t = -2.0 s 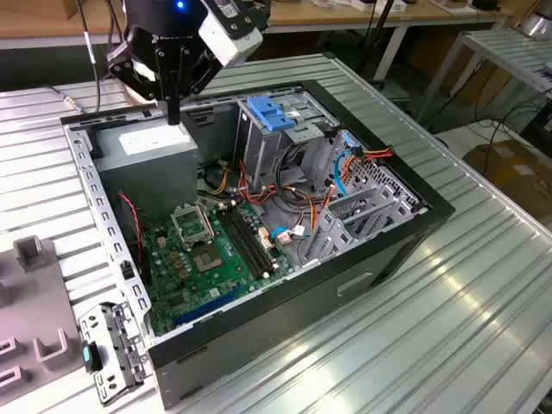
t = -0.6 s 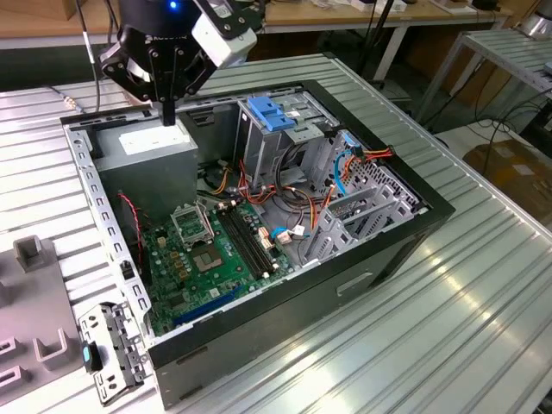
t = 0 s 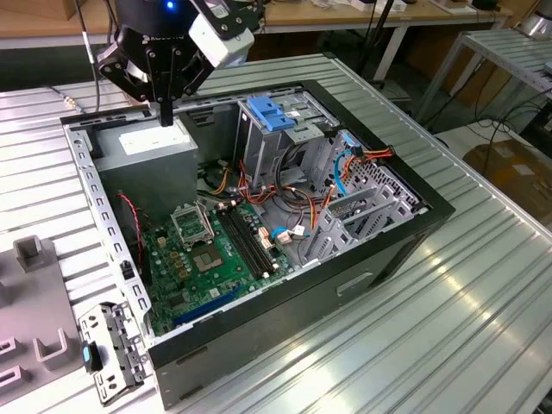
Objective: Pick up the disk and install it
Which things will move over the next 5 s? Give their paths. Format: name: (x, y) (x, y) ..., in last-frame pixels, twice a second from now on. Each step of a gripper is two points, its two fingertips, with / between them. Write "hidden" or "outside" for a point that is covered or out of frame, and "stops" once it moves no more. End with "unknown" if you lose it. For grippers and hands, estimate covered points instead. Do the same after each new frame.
gripper: (169, 124)/(168, 124) (167, 124)/(166, 124) (165, 125)/(165, 125) (162, 125)/(161, 125) (159, 126)/(159, 126) (157, 127)/(156, 127) (153, 128)/(152, 128) (149, 128)/(149, 128) (144, 129)/(144, 129) (140, 130)/(140, 130) (135, 131)/(135, 132)

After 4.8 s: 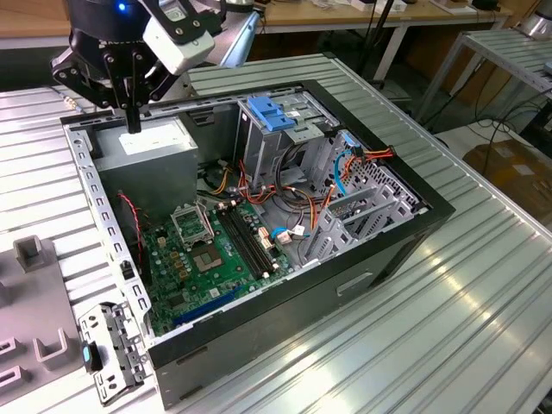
gripper: (137, 131)/(137, 131) (132, 132)/(132, 132) (127, 133)/(126, 133) (120, 135)/(120, 135) (116, 136)/(115, 136) (111, 137)/(110, 137) (105, 138)/(105, 138) (101, 139)/(100, 139) (96, 140)/(96, 140) (92, 141)/(92, 141) (87, 142)/(87, 142)

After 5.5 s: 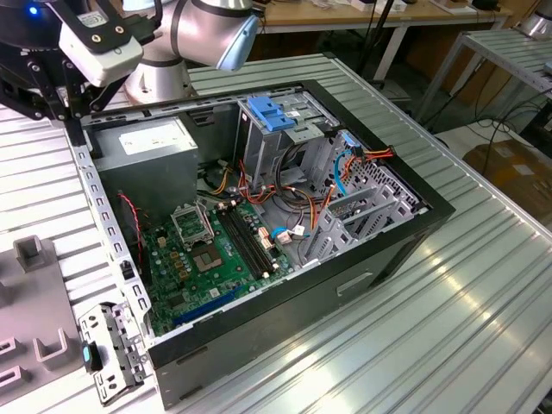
gripper: (83, 143)/(82, 144) (78, 145)/(78, 145) (70, 146)/(70, 146) (63, 147)/(62, 147) (53, 148)/(53, 148) (46, 149)/(45, 149) (36, 151)/(35, 151) (28, 153)/(28, 153) (18, 155)/(17, 155) (9, 157)/(8, 157) outside

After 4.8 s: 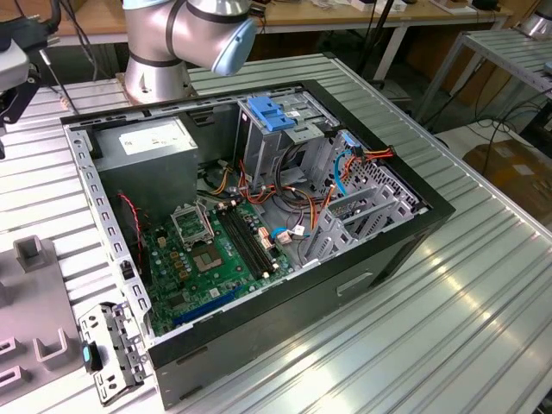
gripper: (3, 158)/(2, 158) outside outside outside outside outside outside outside outside outside outside

